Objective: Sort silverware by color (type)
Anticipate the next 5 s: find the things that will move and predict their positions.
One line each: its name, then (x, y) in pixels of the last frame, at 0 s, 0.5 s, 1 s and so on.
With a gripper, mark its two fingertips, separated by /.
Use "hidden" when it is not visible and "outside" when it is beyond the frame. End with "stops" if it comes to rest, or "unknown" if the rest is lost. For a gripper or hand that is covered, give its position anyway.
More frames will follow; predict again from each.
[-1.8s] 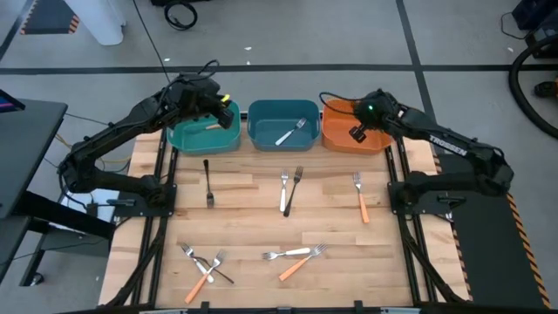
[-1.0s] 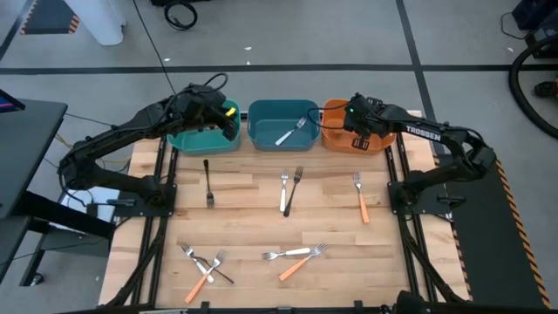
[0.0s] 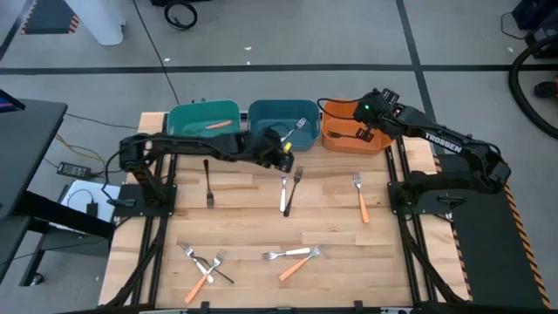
white-handled fork: (283, 190) (283, 190) (283, 190) (283, 190) (283, 190) (282, 189) (280, 190) (278, 189) (274, 187) (278, 165) (282, 144)
robot's left gripper: (284, 161)/(288, 162) (282, 181)/(287, 182) (280, 187)/(285, 188) (280, 185)/(285, 186) (282, 186)/(287, 187) (274, 186)/(278, 187) (275, 188)/(276, 189) (282, 185)/(282, 185) (280, 181)/(280, 181) (278, 125)/(278, 125) (274, 116)/(275, 116)

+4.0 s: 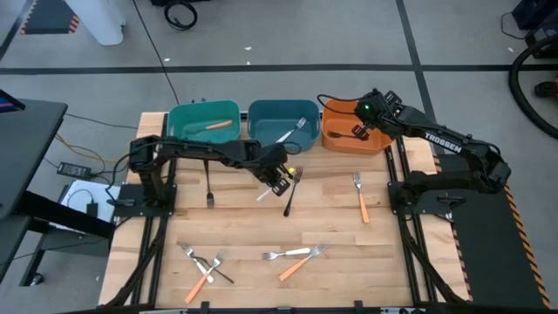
white-handled fork: (274, 187) (278, 165) (282, 144) (286, 129) (290, 135) stops
robot's left gripper: (280, 181)/(280, 181) (278, 125)/(278, 125) (274, 116)/(275, 116) (272, 120)/(274, 124) (259, 119)/(261, 123) (243, 132)/(245, 137) stops
robot's right gripper: (367, 114)/(370, 111) (366, 114)/(370, 111) (363, 115)/(366, 111) (363, 115)/(366, 112) (331, 142)/(332, 138) (302, 173)/(301, 168) (294, 191)/(291, 187) (292, 195)/(290, 191) (296, 193)/(294, 189) (299, 192)/(299, 189) (301, 189)/(301, 189)

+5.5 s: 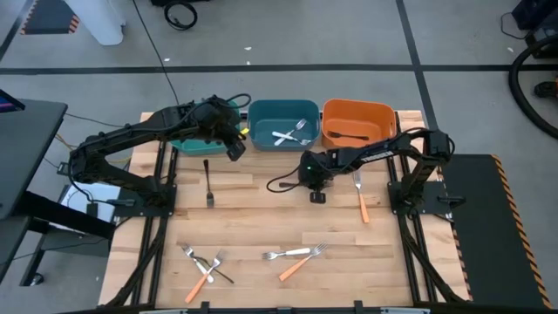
black fork: (305, 184) (308, 181) (309, 181) (317, 168) (349, 129) (357, 125) (356, 134) stops
robot's left gripper: (242, 133)/(245, 137) (243, 132)/(246, 136) (243, 132)/(246, 136) (243, 132)/(246, 136) (243, 132)/(246, 136) (243, 132)/(246, 136) (237, 138)/(240, 141) (218, 157)/(222, 159) (228, 169)/(234, 173) (271, 189)/(274, 195) (282, 219)/(284, 226)
robot's right gripper: (306, 187)/(306, 184) (309, 184)/(309, 181) (311, 185)/(311, 184) (318, 178)/(318, 177) (354, 125)/(354, 125) (359, 128)/(360, 126) (363, 124)/(365, 121) (357, 114)/(360, 110) (354, 115)/(357, 111) (346, 124)/(348, 120) (333, 149)/(335, 145)

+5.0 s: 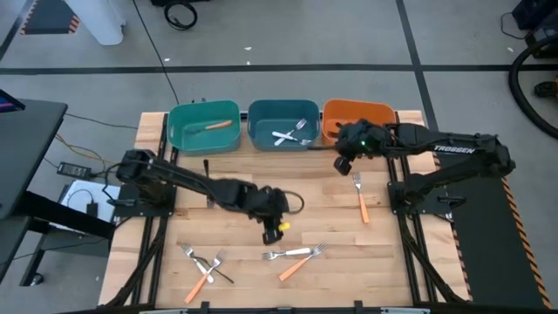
white-handled fork: (287, 253) (287, 251) (287, 249) (287, 247) (287, 243) (282, 239) (282, 239) (285, 236) (286, 235) (285, 238) (285, 242)
robot's left gripper: (282, 219)/(284, 226) (288, 245)/(289, 252) (283, 250)/(284, 257) (280, 241)/(281, 243) (281, 238)/(282, 238) (282, 232)/(283, 234) (279, 233)/(281, 239) (283, 233)/(285, 240) (283, 233)/(284, 236) (282, 232)/(282, 234) (284, 223)/(284, 224)
robot's right gripper: (333, 149)/(335, 145) (330, 162)/(332, 158) stops

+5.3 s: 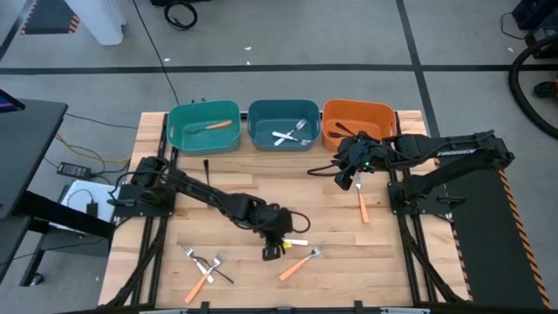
white-handled fork: (285, 242) (285, 242) (286, 242) (287, 234) (287, 215) (285, 168) (278, 124) (278, 114) (284, 123) (287, 127) (287, 127)
robot's left gripper: (284, 236)/(284, 242) (285, 237)/(285, 243) (284, 236)/(285, 243) (286, 235)/(286, 238) (287, 219)/(288, 221) (289, 171)/(290, 173) (281, 111)/(282, 113) (279, 115)/(282, 118) (271, 121)/(276, 125) (225, 142)/(231, 147) (216, 159)/(223, 163)
robot's right gripper: (332, 162)/(334, 158) (332, 159)/(334, 155) (333, 159)/(335, 155) (333, 158)/(335, 154) (333, 158)/(335, 154) (333, 154)/(336, 150) (327, 133)/(331, 129) (329, 124)/(332, 120) (328, 124)/(331, 120) (325, 126)/(328, 122) (323, 128)/(326, 125)

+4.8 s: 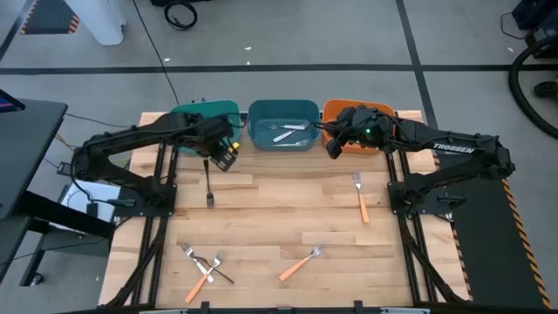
orange-handled fork: (205, 277) (205, 277) (205, 277) (205, 277) (205, 277) (205, 277) (204, 276) (203, 274) (203, 225) (204, 159) (203, 117)
robot's left gripper: (217, 149)/(223, 154) (211, 183)/(217, 188) (210, 232)/(216, 237) (210, 263)/(217, 269) (208, 265)/(215, 271) (204, 268)/(212, 274) (206, 269)/(213, 274) (208, 271)/(209, 272) (215, 236)/(217, 238) (210, 145)/(212, 146) (207, 110)/(209, 111)
robot's right gripper: (324, 128)/(327, 124) (323, 129)/(326, 125) (319, 135)/(322, 131) (318, 147)/(320, 143) (316, 158)/(318, 155) (316, 165)/(318, 161) (316, 166)/(318, 162) (316, 166)/(318, 162) (316, 164)/(318, 160) (318, 147)/(320, 143) (323, 131)/(325, 126)

